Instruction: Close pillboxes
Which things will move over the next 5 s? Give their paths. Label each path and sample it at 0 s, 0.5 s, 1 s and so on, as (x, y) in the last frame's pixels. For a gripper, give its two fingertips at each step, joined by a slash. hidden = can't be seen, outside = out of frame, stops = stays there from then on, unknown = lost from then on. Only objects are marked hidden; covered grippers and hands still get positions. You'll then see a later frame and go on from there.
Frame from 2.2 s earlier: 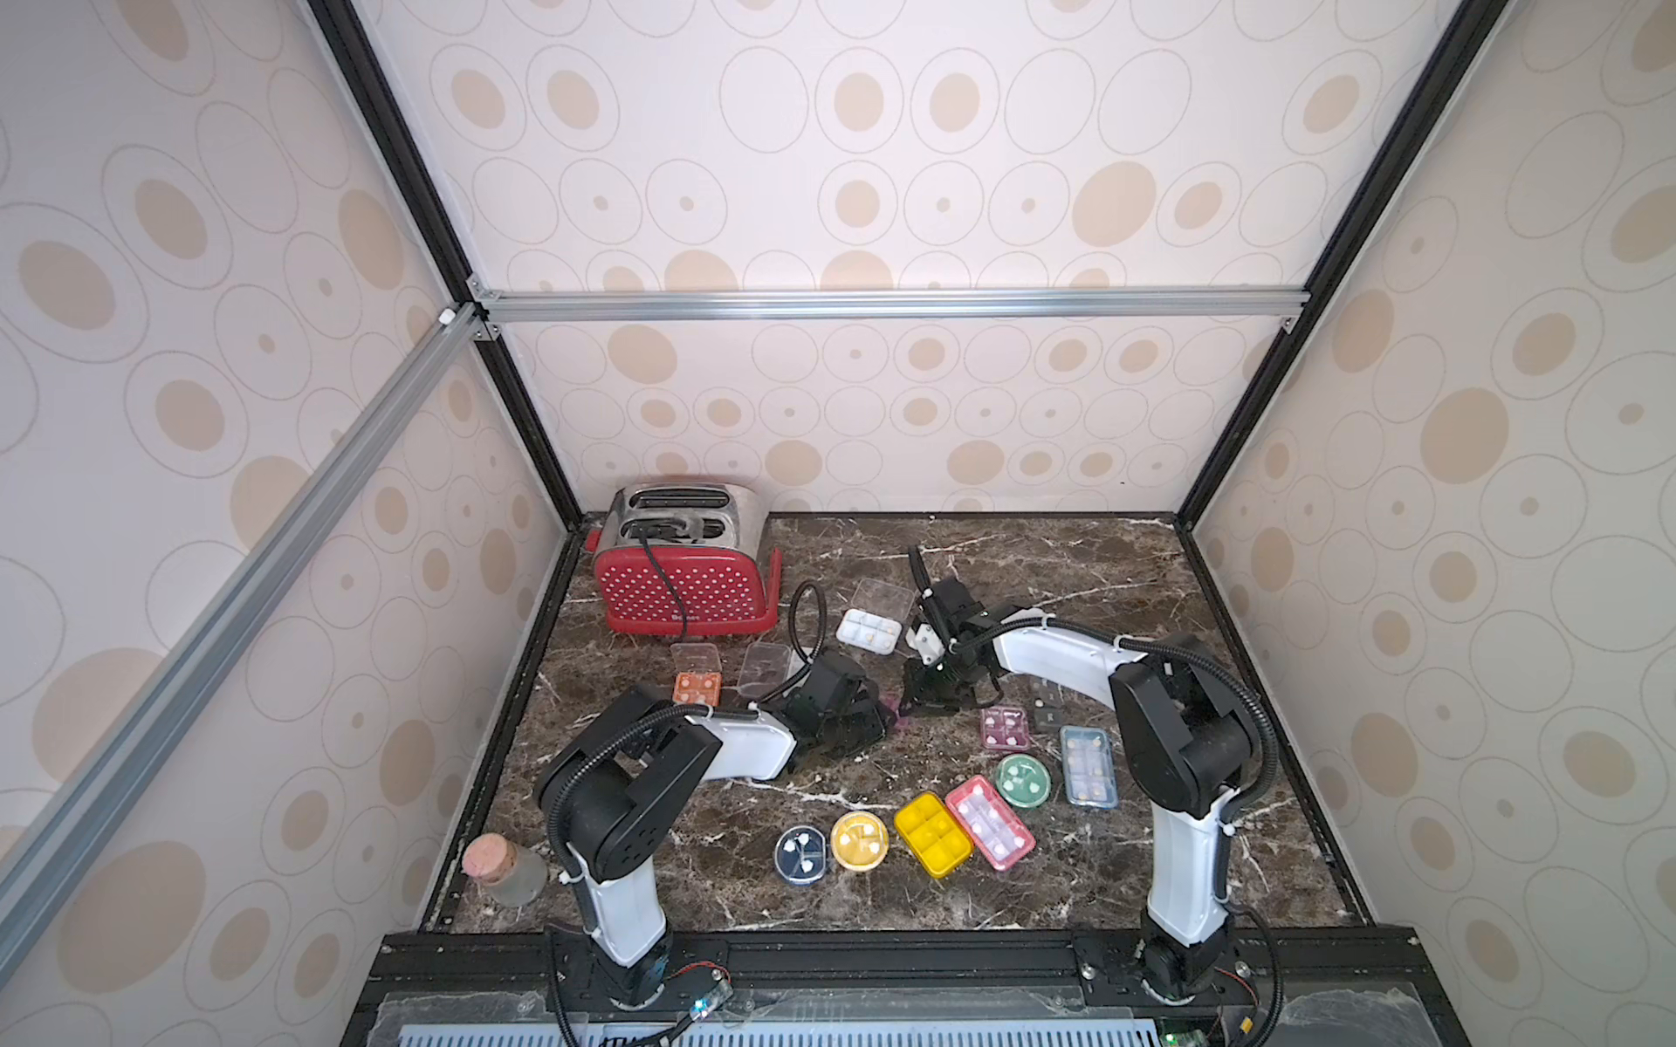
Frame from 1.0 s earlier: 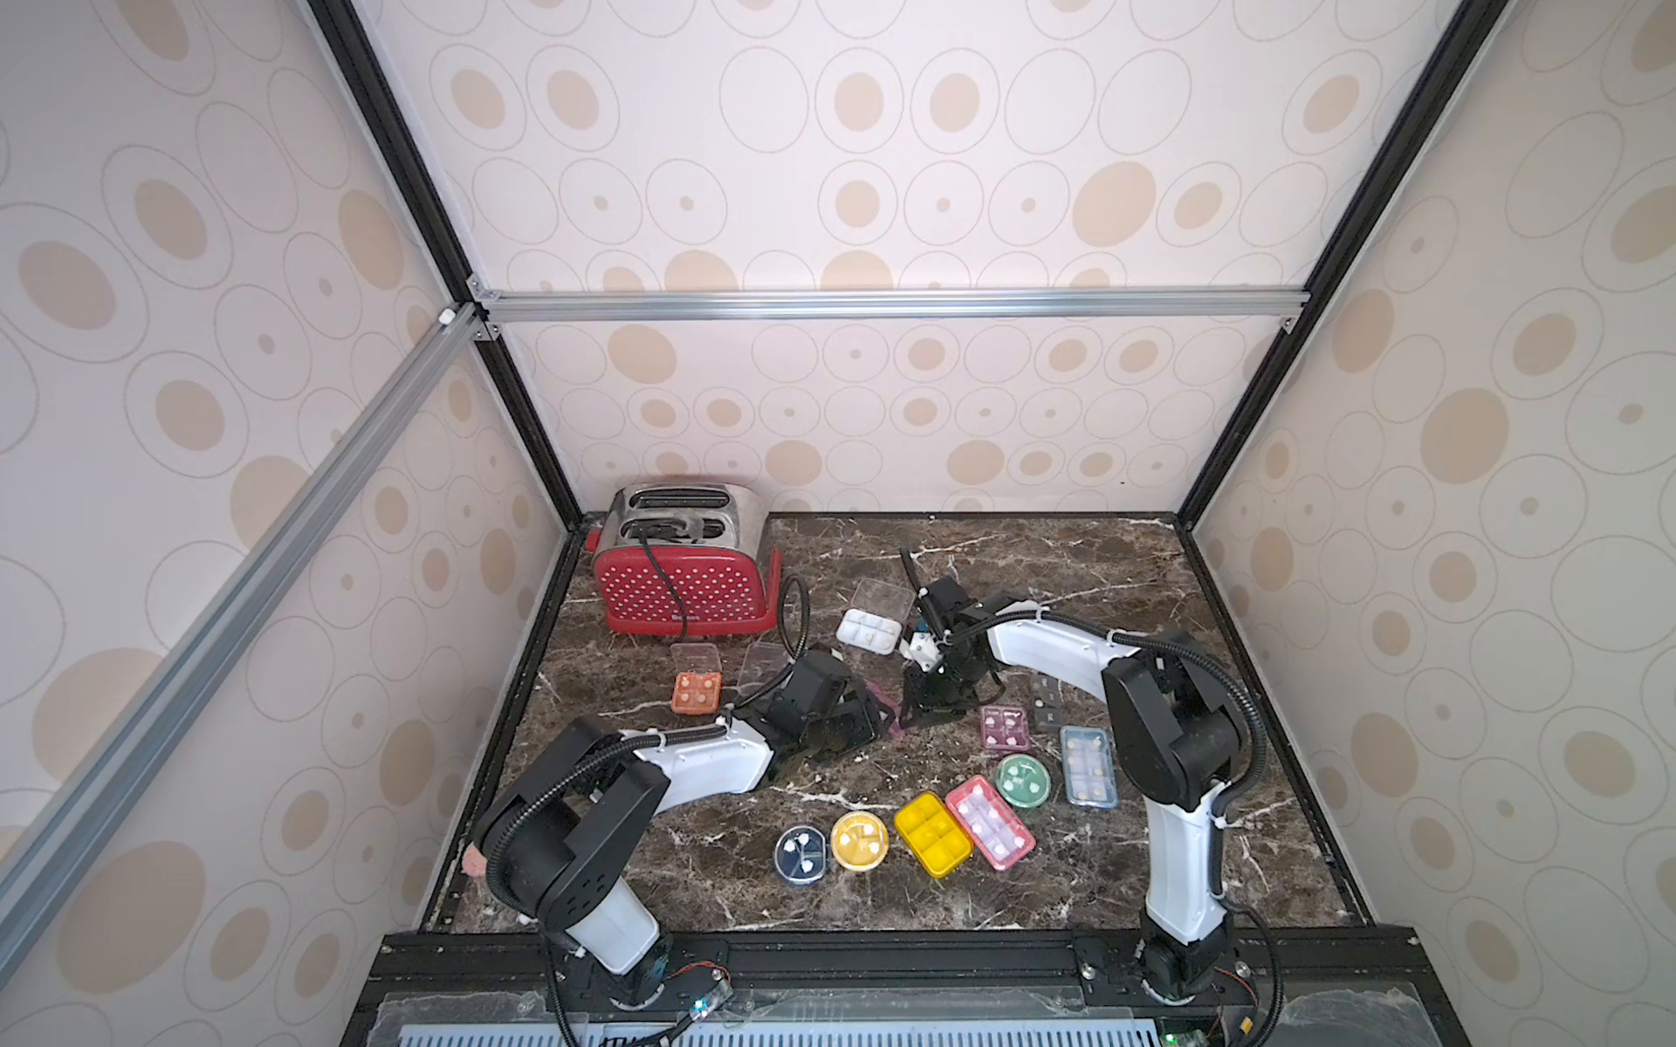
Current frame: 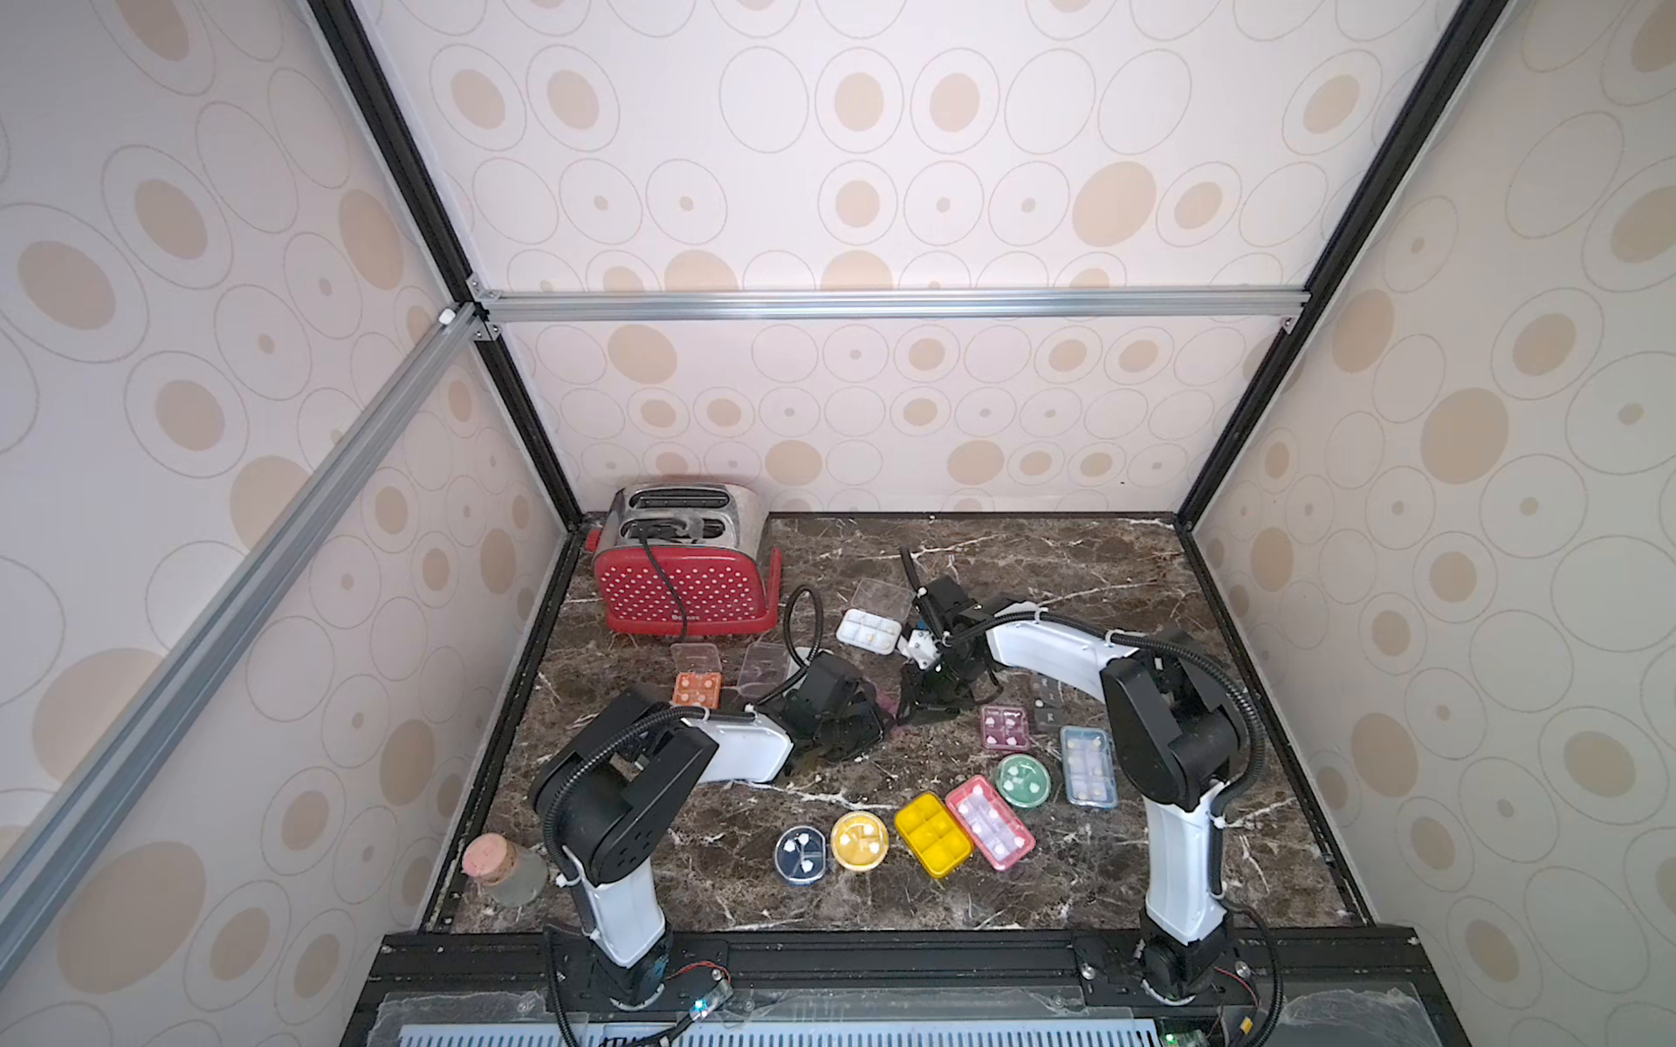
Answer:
right gripper: (896, 717)/(904, 720) (896, 717)/(904, 720) (897, 711)/(905, 714) (904, 681)/(911, 686) (893, 683)/(901, 688) stops

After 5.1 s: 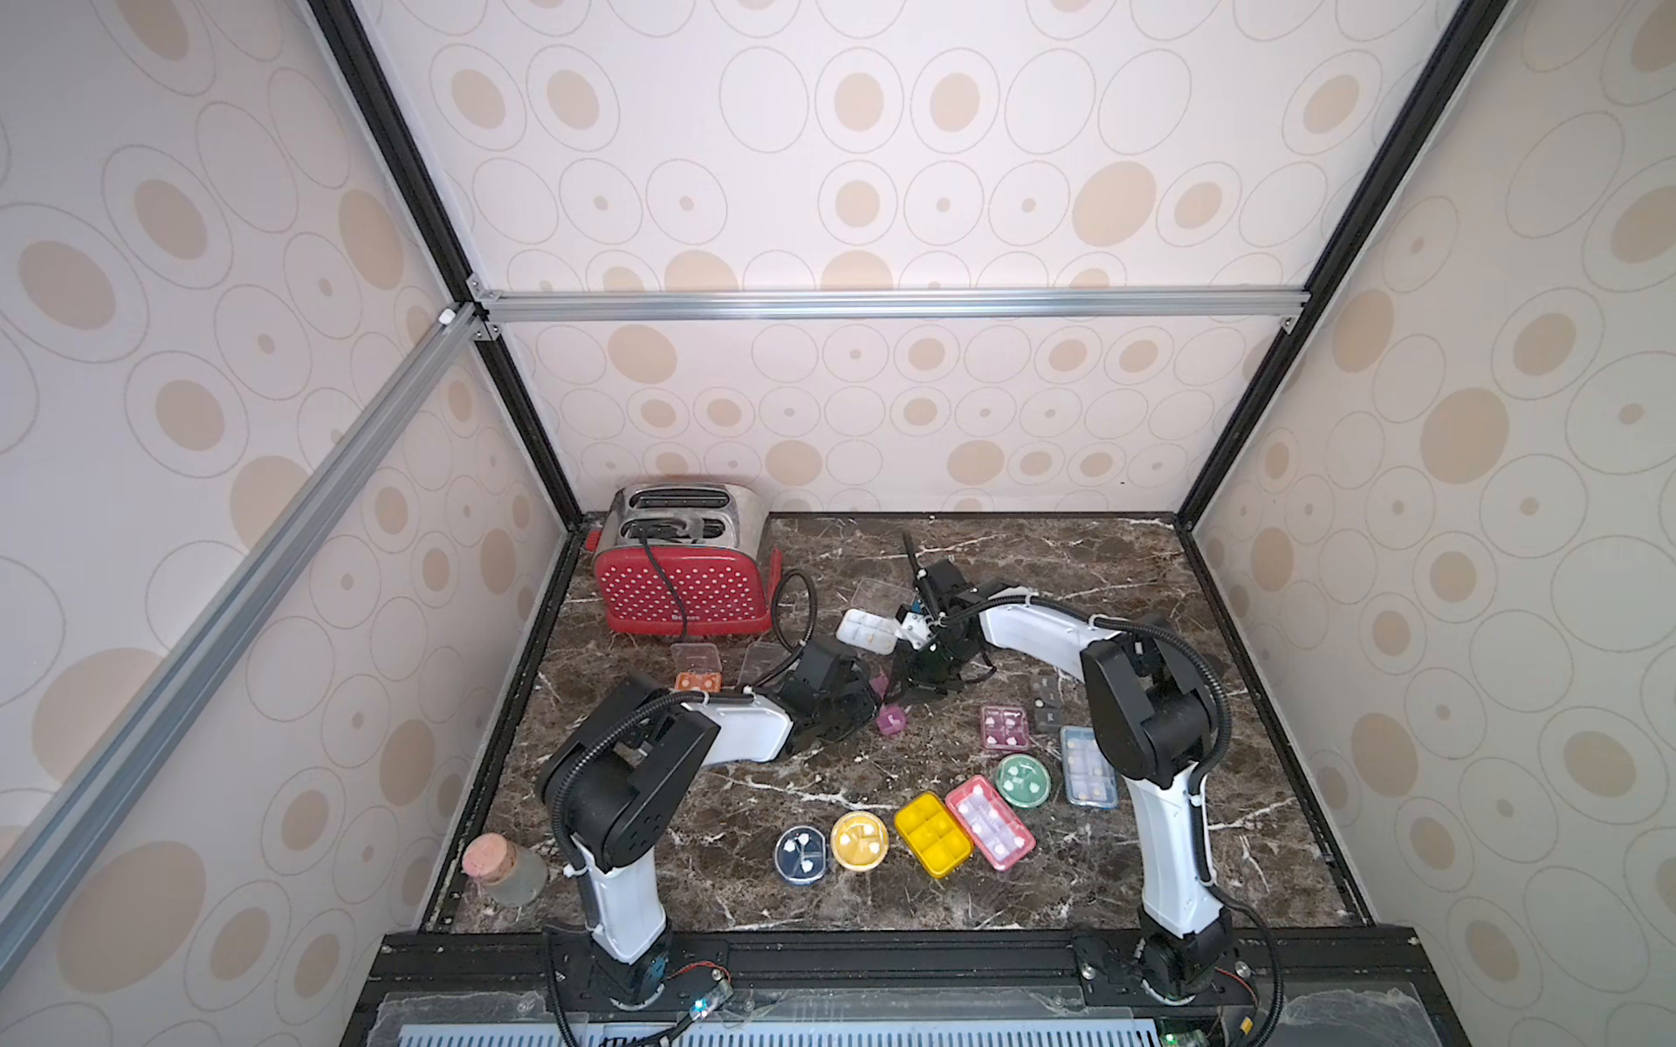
left gripper: (877, 717)/(872, 694) (877, 719)/(872, 695) (892, 701)/(886, 677) (907, 679)/(900, 656) (891, 693)/(886, 671) stops
right gripper: (885, 694)/(893, 696) (889, 697)/(896, 700) (902, 688)/(909, 691) (917, 674)/(924, 679) (913, 677)/(921, 682) (905, 675)/(913, 680) stops

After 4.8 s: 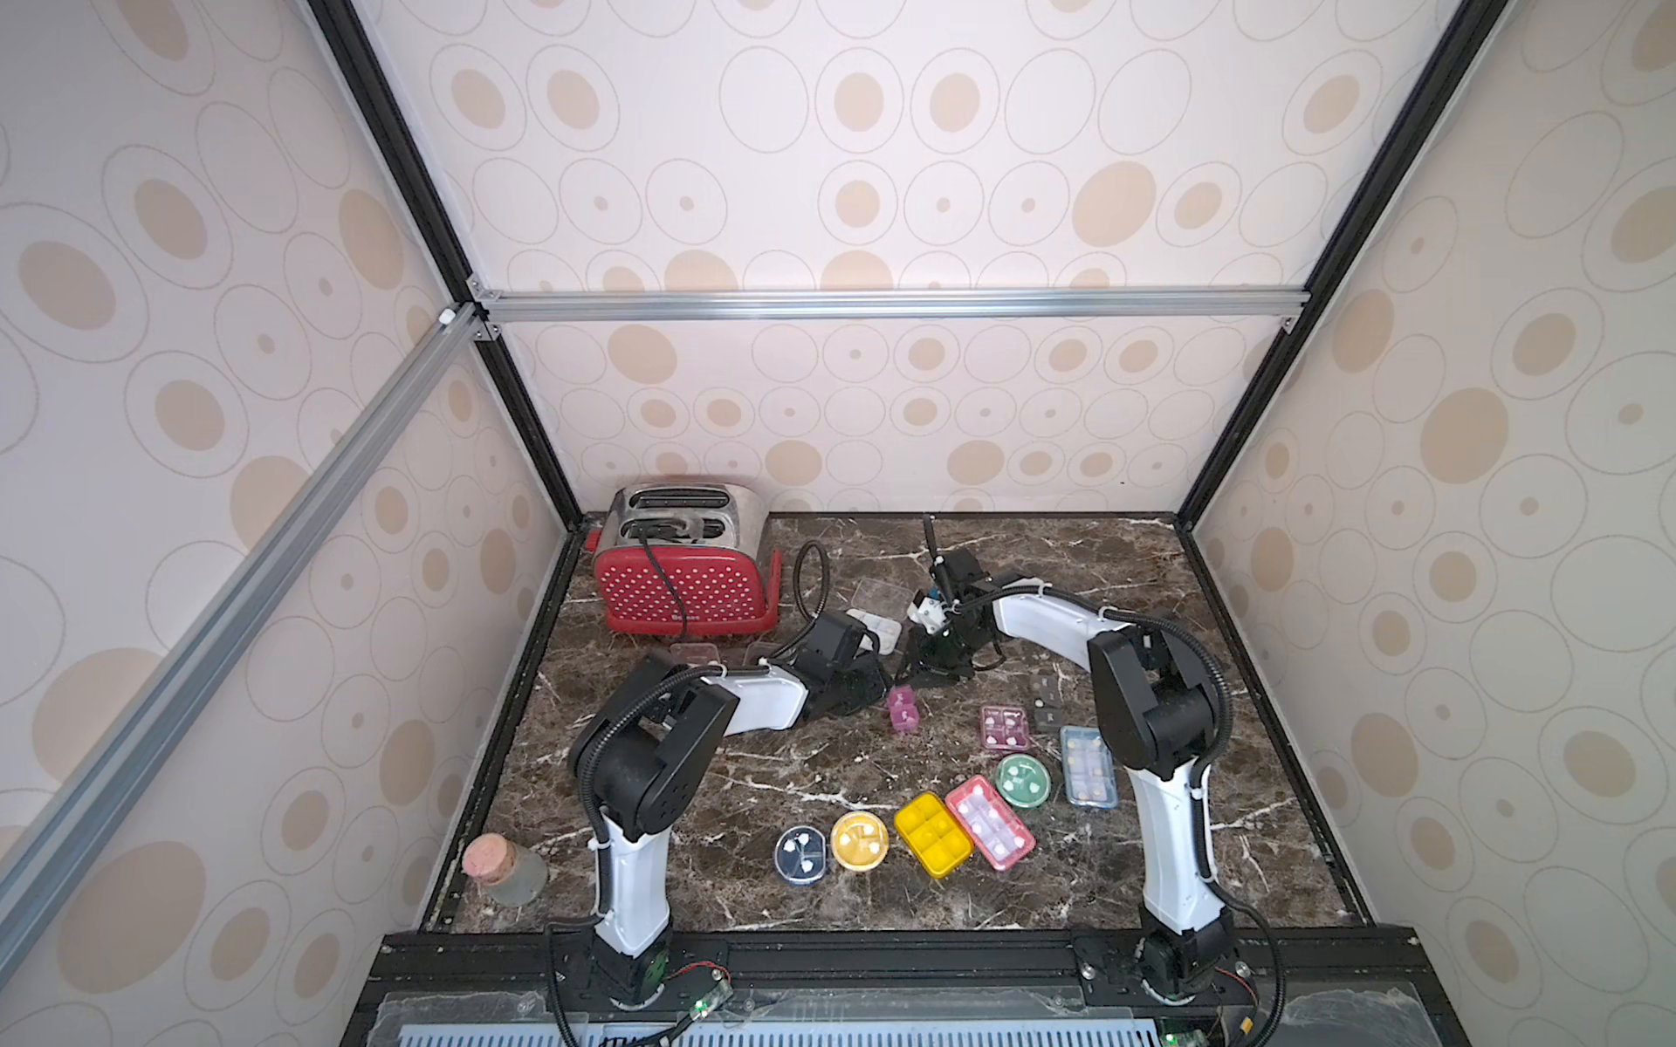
magenta rectangular pillbox: (904, 707) (901, 704) (901, 702) (901, 701) (901, 701) (902, 708) (906, 738) (908, 751) stops
white pillbox with clear lid: (870, 631) (870, 631) (870, 631) (870, 632) (874, 642) (883, 661) (883, 691) (884, 702) stops
left gripper: (890, 696)/(885, 673) (896, 681)/(890, 654) (868, 688)/(860, 654) (844, 703)/(840, 664) (835, 716)/(833, 676) (836, 723)/(836, 683) (842, 737)/(843, 695) (850, 741)/(852, 701) (862, 741)/(864, 704) stops
right gripper: (893, 678)/(901, 683) (914, 652)/(922, 657) (895, 633)/(905, 638) (886, 629)/(896, 634) (892, 634)/(902, 639) (898, 652)/(908, 658) (896, 674)/(906, 679) (896, 667)/(906, 673) (898, 633)/(906, 639) (884, 636)/(893, 641) (882, 645)/(892, 650)

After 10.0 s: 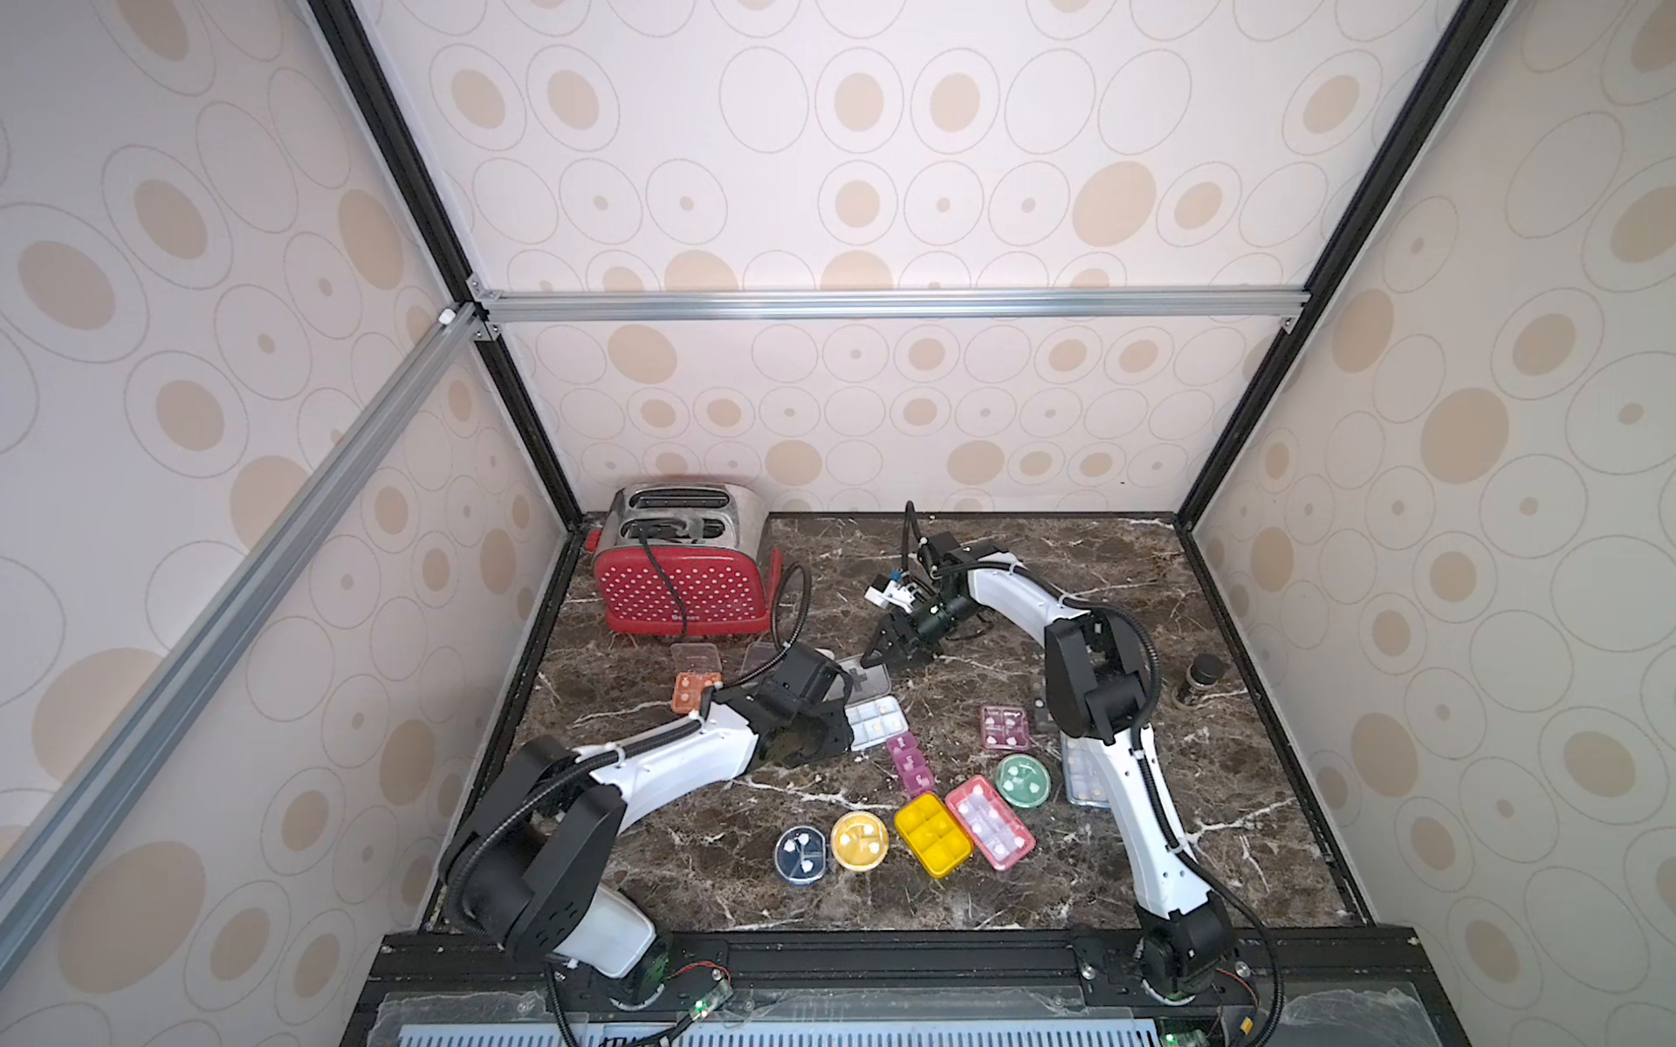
white pillbox with clear lid: (875, 722) (870, 722) (870, 722) (872, 722) (872, 722) (872, 722) (875, 720) (902, 720) (930, 720) stops
left gripper: (848, 754)/(846, 717) (833, 770)/(830, 730) (841, 764)/(835, 728) (859, 752)/(849, 716) (859, 743)/(854, 712) (862, 736)/(856, 707) (862, 728)/(856, 701) (893, 726)/(889, 699) (924, 725)/(922, 696) (883, 731)/(878, 701) (841, 737)/(835, 707)
right gripper: (859, 662)/(870, 667) (864, 660)/(875, 665) (880, 678)/(890, 683) (887, 696)/(898, 701) (885, 709)/(896, 712) (883, 712)/(893, 715) (885, 712)/(896, 715) (909, 707)/(919, 709) (932, 701)/(943, 704) (890, 678)/(900, 681) (847, 654)/(857, 659)

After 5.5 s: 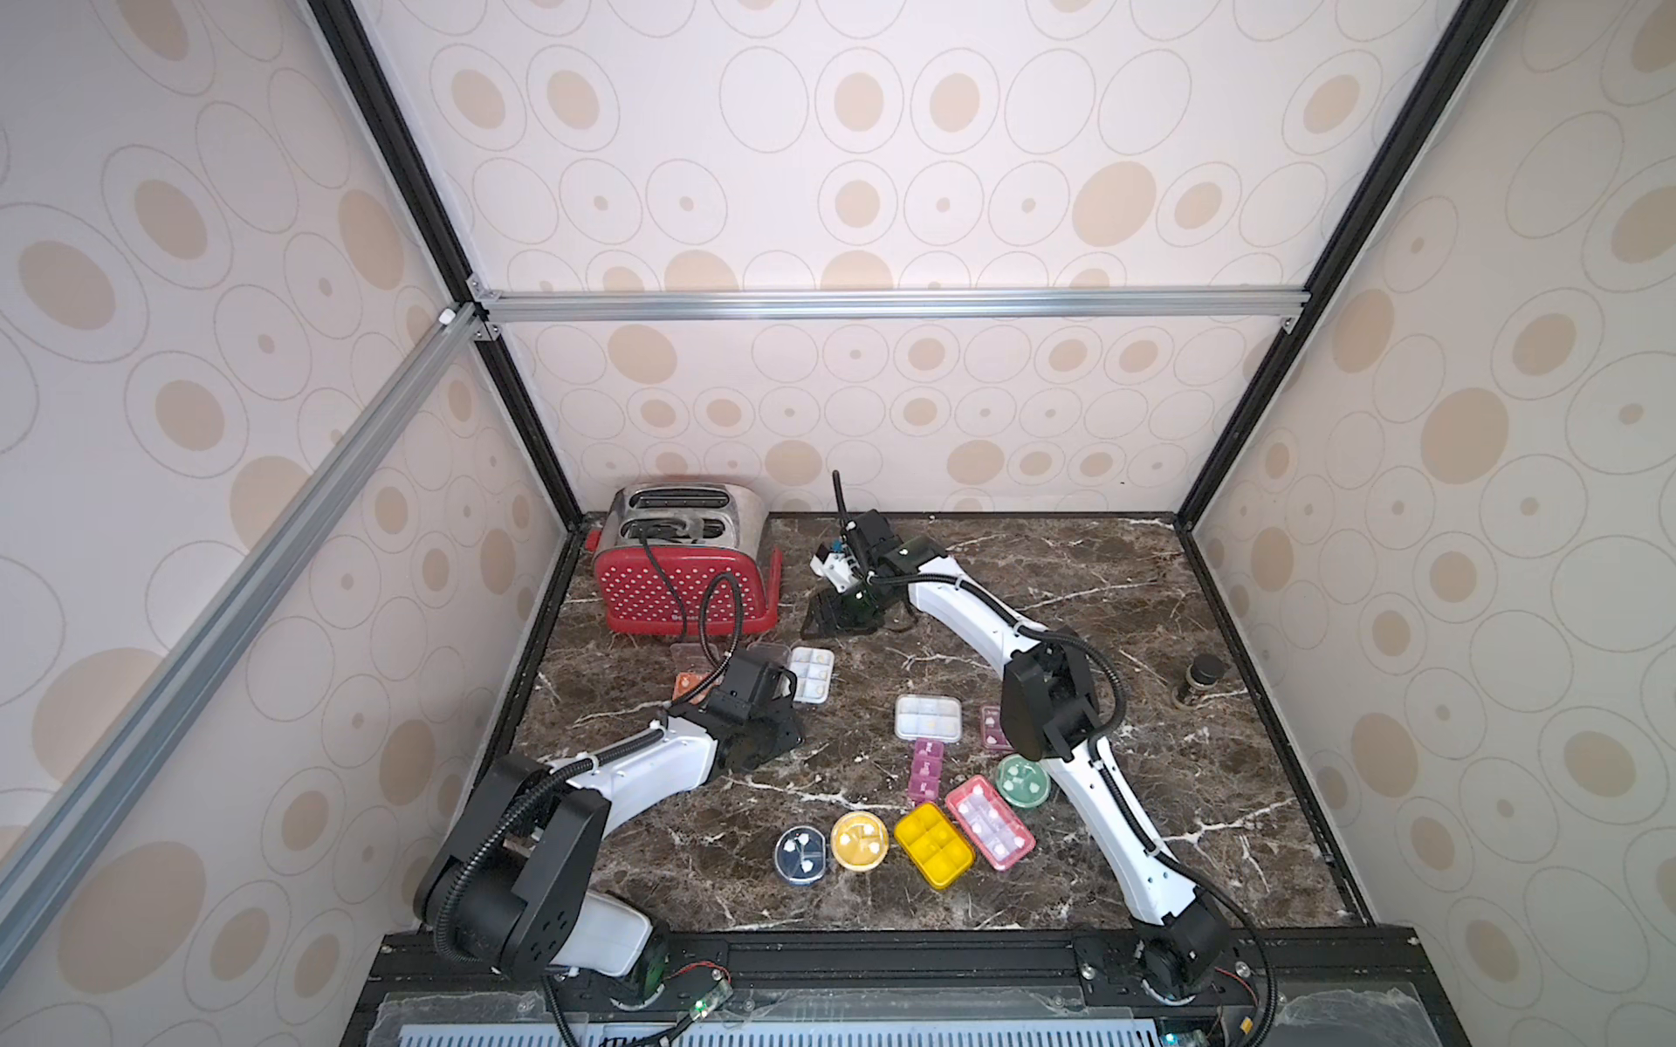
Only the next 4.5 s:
white pillbox with clear lid: (809, 675) (809, 677) (806, 686) (790, 700) (785, 703) (780, 707) (779, 714) (796, 722) (825, 725) (825, 725)
right gripper: (804, 631)/(814, 636) (801, 642)/(812, 648) (800, 666)/(811, 672) (798, 701)/(809, 706) (810, 683)/(821, 688) (822, 665)/(833, 670) (831, 671)/(842, 676) (838, 675)/(848, 681) (835, 670)/(846, 675) (822, 657)/(833, 662)

